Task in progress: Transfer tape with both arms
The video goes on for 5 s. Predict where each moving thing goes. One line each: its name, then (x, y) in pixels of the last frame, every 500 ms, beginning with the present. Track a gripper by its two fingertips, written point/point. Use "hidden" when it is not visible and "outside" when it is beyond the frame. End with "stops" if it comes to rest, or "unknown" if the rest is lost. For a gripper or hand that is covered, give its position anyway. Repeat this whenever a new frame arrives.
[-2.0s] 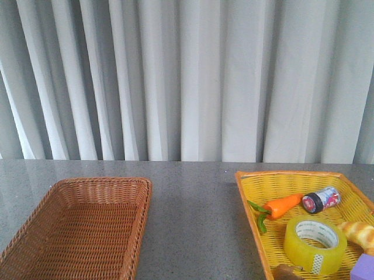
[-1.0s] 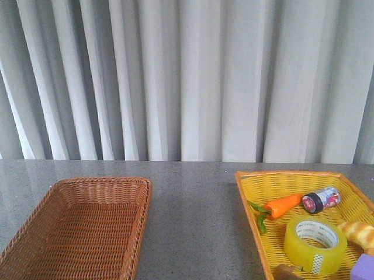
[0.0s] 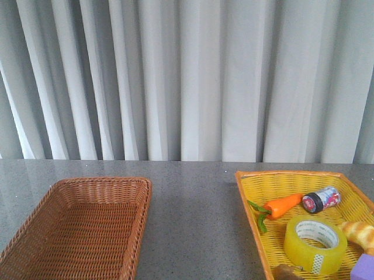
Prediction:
yellow tape roll: (315, 245) (315, 245) (315, 245) (315, 245) (315, 245) (315, 245) (315, 245) (315, 244) (315, 214) (208, 196) (203, 223)
robot's left gripper: outside outside outside outside outside (4, 274)/outside stops
robot's right gripper: outside outside outside outside outside (358, 234)/outside (329, 236)/(359, 239) (334, 244)/(343, 244) (337, 208)/(347, 209) (223, 184)/(230, 182) (208, 236)/(215, 231)

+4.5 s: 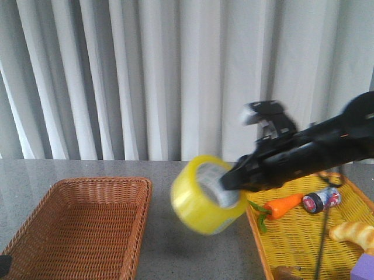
yellow tape roll: (209, 195) (203, 221) (197, 248) (193, 264) (193, 264) (193, 264) (194, 264) (194, 265) (194, 265) (194, 261) (165, 237)
robot's left gripper: (5, 274)/outside (5, 274)/outside (5, 274)/outside (5, 274)/outside (15, 270)/outside (109, 230)/(131, 249) (162, 224)/(180, 241) (179, 240)/(194, 253) (182, 252)/(189, 258) (181, 253)/(187, 260) (172, 210)/(179, 216)
robot's right gripper: (228, 181)/(234, 179) (208, 235)/(215, 230) (201, 239)/(216, 228) (261, 213)/(283, 205) outside outside stops

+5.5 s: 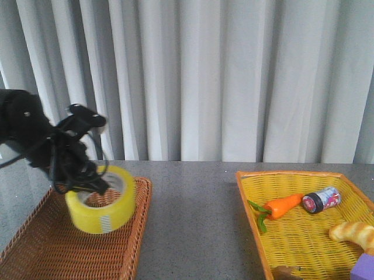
yellow tape roll: (100, 199) (83, 229) (85, 235) (86, 241) stops
robot's left gripper: (87, 184)/(94, 188) (73, 223)/(80, 227) (64, 212)/(82, 221) (38, 187)/(62, 193) outside/(17, 261) outside outside outside outside outside outside

